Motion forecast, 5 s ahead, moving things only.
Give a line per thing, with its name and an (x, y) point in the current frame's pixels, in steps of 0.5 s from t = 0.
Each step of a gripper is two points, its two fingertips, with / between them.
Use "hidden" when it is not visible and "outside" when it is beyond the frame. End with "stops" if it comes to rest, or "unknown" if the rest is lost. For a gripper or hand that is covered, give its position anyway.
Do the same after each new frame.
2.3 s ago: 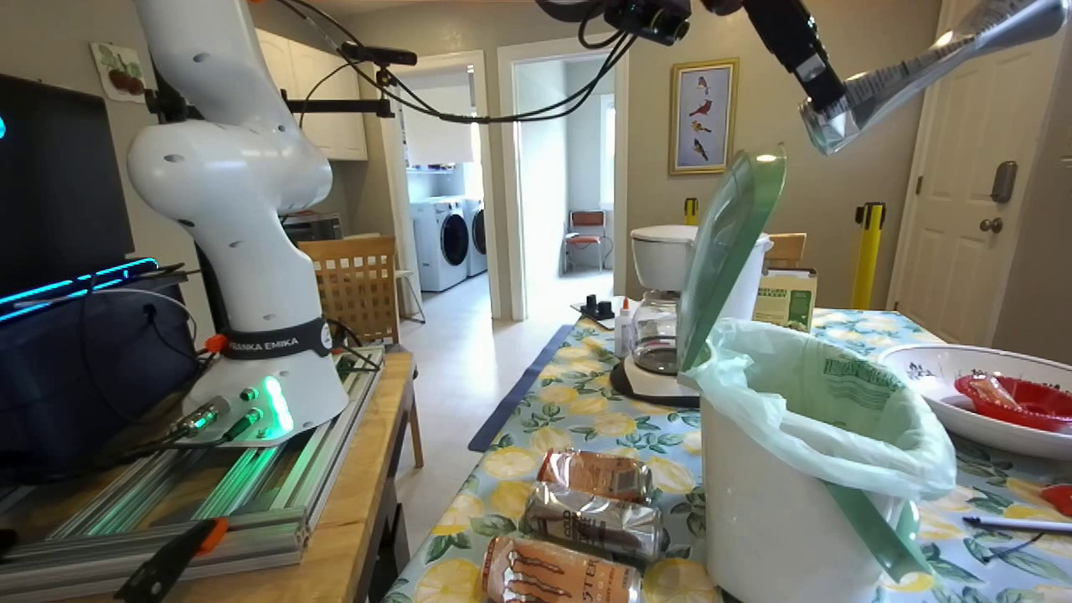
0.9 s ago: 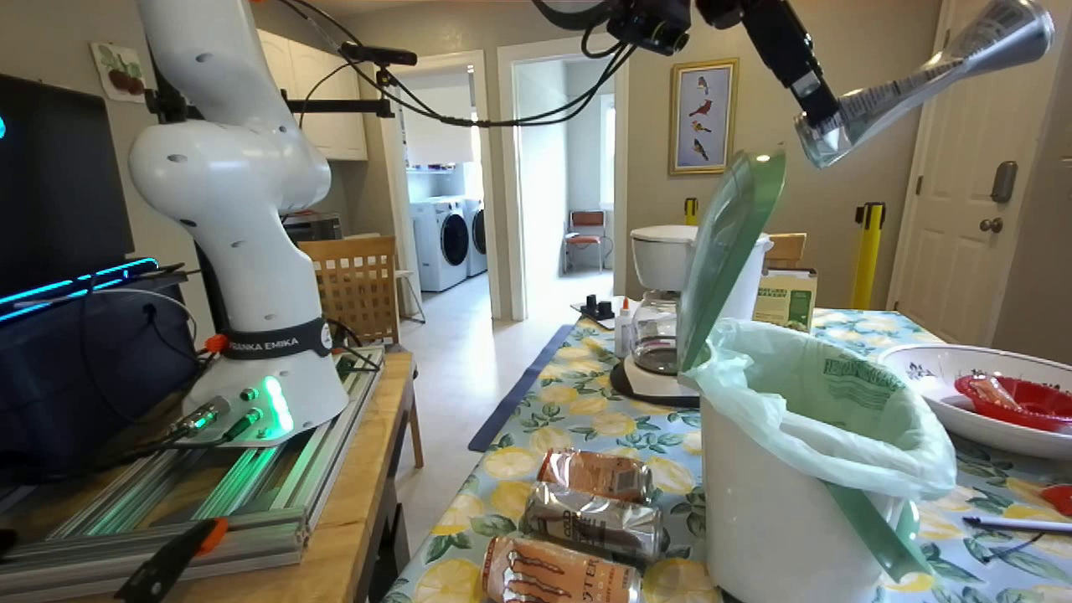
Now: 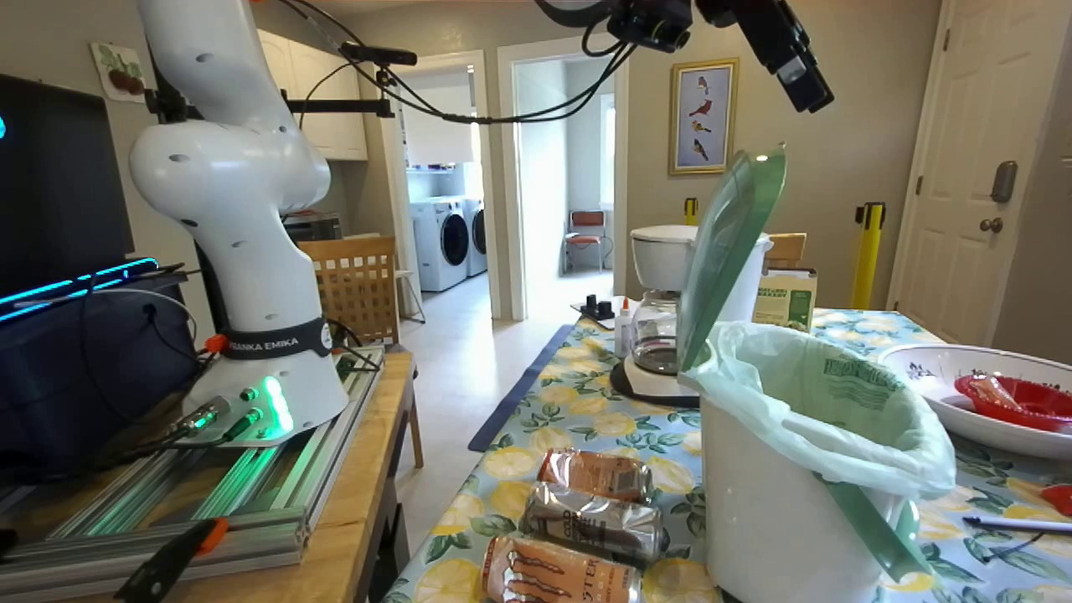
gripper: (815, 102)/(825, 105) (803, 57)/(821, 61) (728, 82)/(752, 83) (665, 149)/(695, 148) (620, 216)/(649, 206) (600, 243)/(629, 232) (597, 252)/(628, 238) (593, 290)/(618, 274) (594, 326)/(611, 311) (599, 336)/(612, 321) (593, 350)/(606, 335)

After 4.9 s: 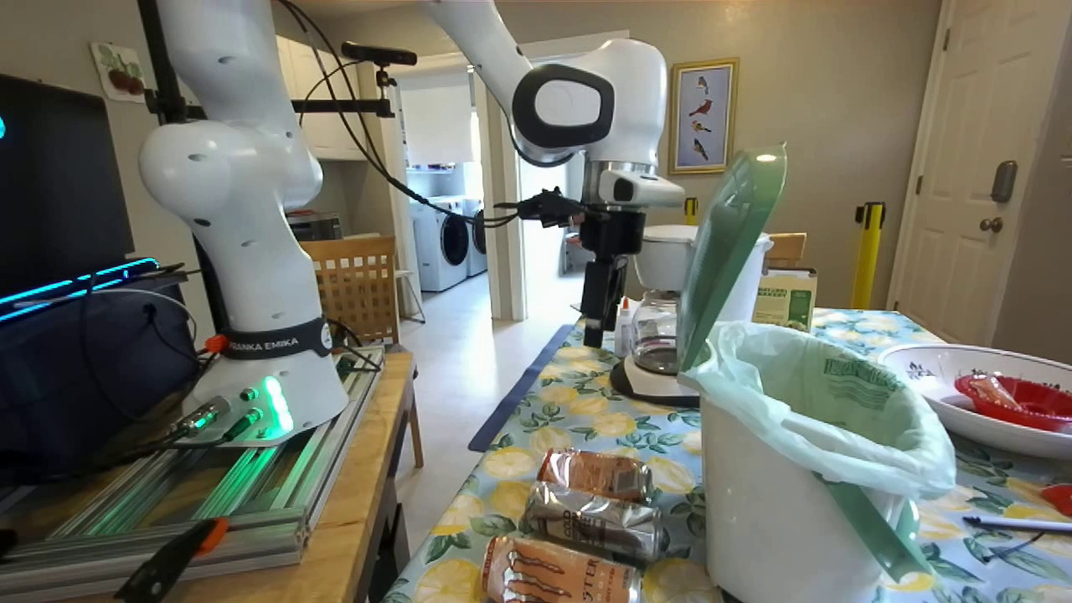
gripper: (594, 346)/(607, 332) (589, 374)/(598, 359) (594, 401)/(598, 386) (607, 416)/(609, 400) (606, 420)/(607, 404) (596, 431)/(597, 417) (596, 440)/(597, 430) (595, 452)/(595, 445) (594, 456)/(594, 450) stops

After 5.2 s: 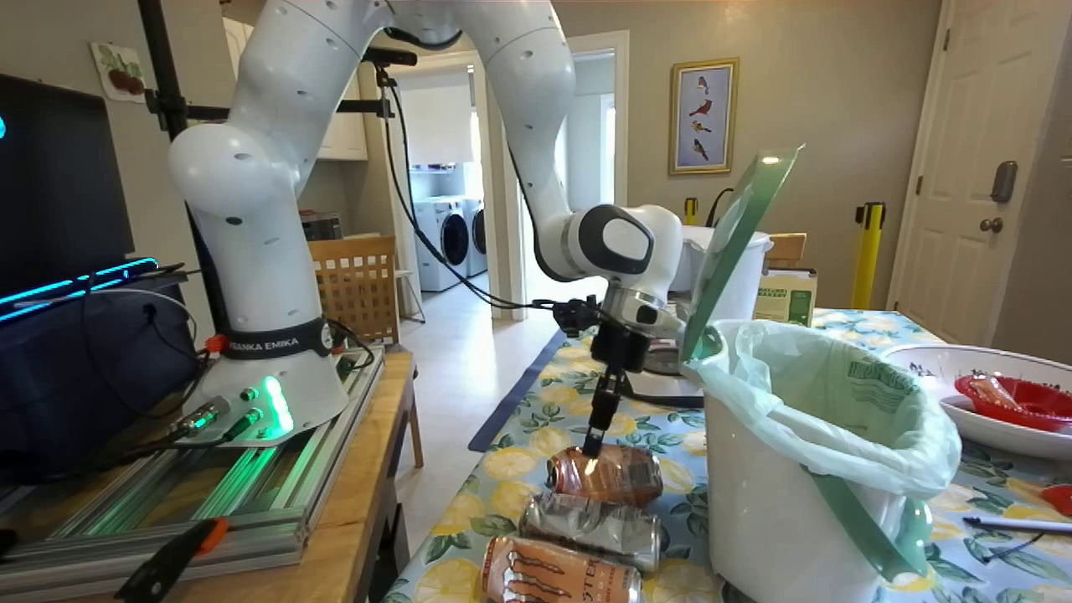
crushed orange can: (605, 476) (610, 450) (620, 417) (618, 383) (615, 345) (619, 312) (626, 275) (632, 239) (643, 199) (655, 161) (663, 142)
gripper: (591, 453)/(591, 453) (598, 426)/(598, 426) (607, 397)/(607, 396) (605, 364)/(605, 364) (601, 327)/(601, 327) (603, 296)/(603, 296) (608, 264)/(608, 264) (614, 227)/(614, 227) (622, 189)/(621, 189) (631, 152)/(631, 152) (636, 135)/(636, 136)

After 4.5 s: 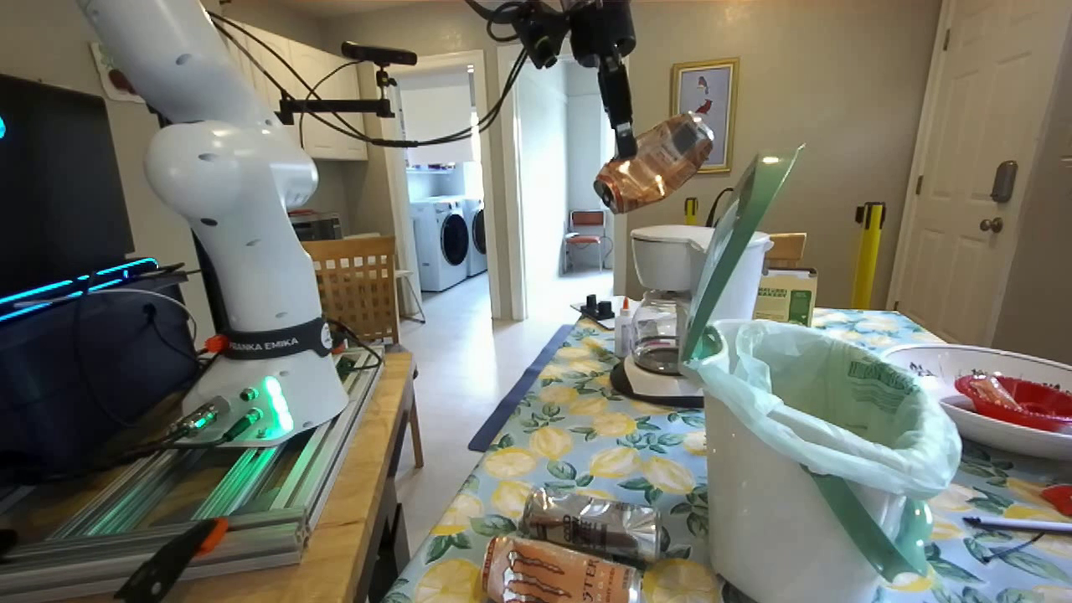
crushed orange can: (655, 162) (663, 144) (690, 96) (719, 52) (753, 33) (789, 24) (829, 25) (873, 31) (905, 42) (925, 56) (933, 69)
gripper: (631, 155)/(631, 155) (636, 135)/(636, 136) (648, 120)/(648, 120) (687, 49)/(687, 49) (717, 28)/(717, 28) (757, 3)/(757, 4) outside (844, 5)/(844, 5) (858, 28)/(858, 29) (868, 46)/(868, 46) (880, 58)/(880, 58)

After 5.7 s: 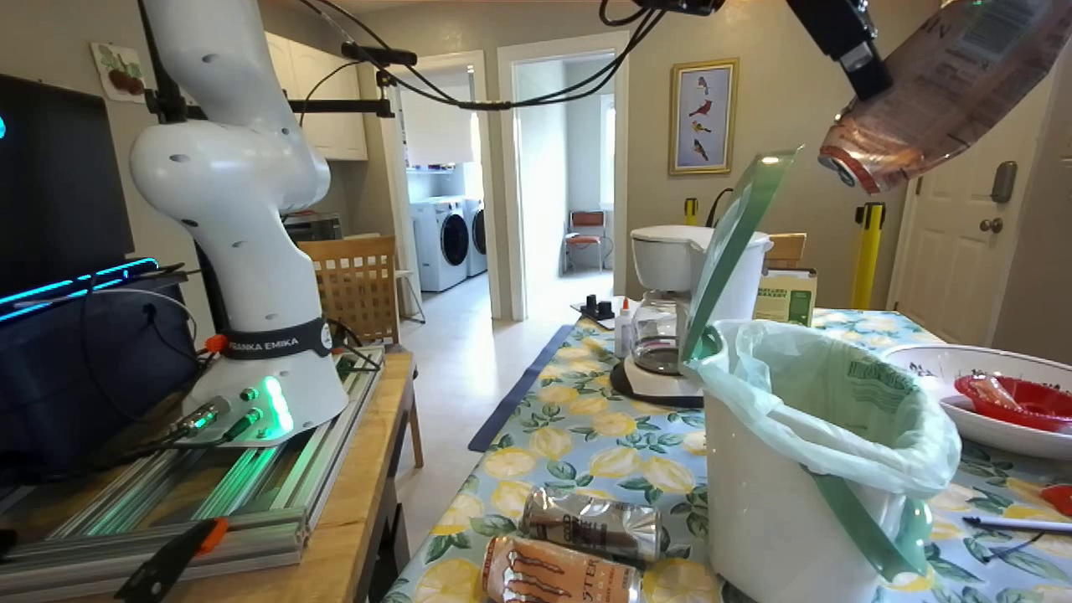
crushed orange can: (946, 87) (875, 253) (804, 419) (804, 419) (804, 419) (804, 419) (804, 419) (804, 419) hidden hidden hidden
green bin lid: (735, 253) (735, 253) (735, 253) (735, 253) (735, 253) (735, 253) (735, 253) (752, 279) (789, 336) (822, 389) (822, 389)
gripper: (881, 90)/(882, 90) (875, 108)/(877, 107) (865, 105)/(875, 102) (837, 80)/(852, 78) (740, 102)/(763, 100) (704, 141)/(730, 139) (718, 170)/(731, 165) (743, 184)/(743, 177) (761, 201)/(758, 192) (764, 213)/(762, 202) (726, 189)/(731, 182)

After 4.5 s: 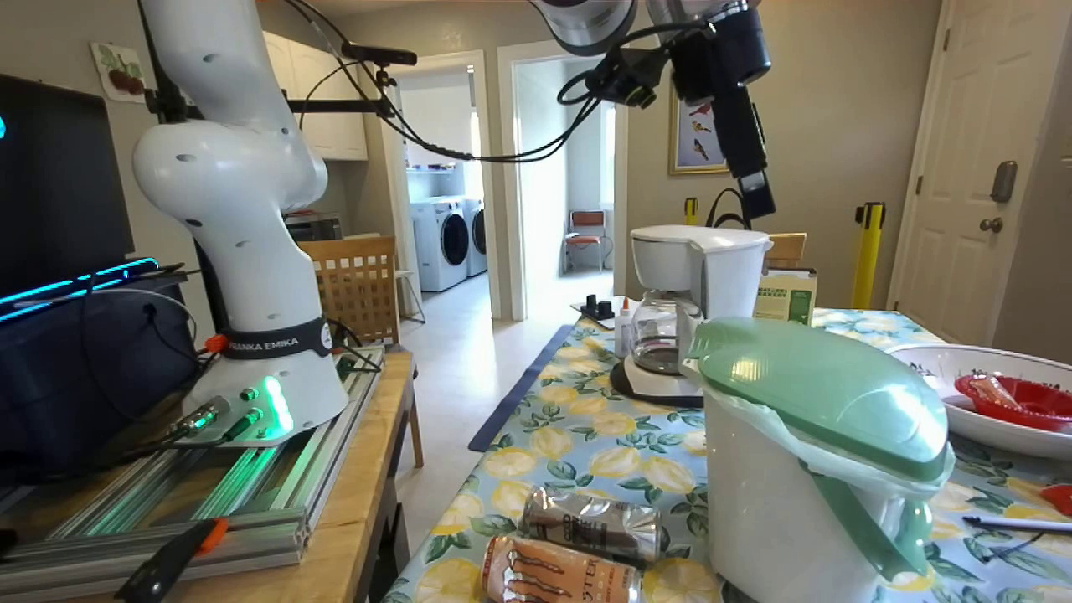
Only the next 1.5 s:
gripper: (764, 214)/(762, 203) (730, 191)/(735, 183) (701, 176)/(711, 171) (700, 176)/(710, 171)

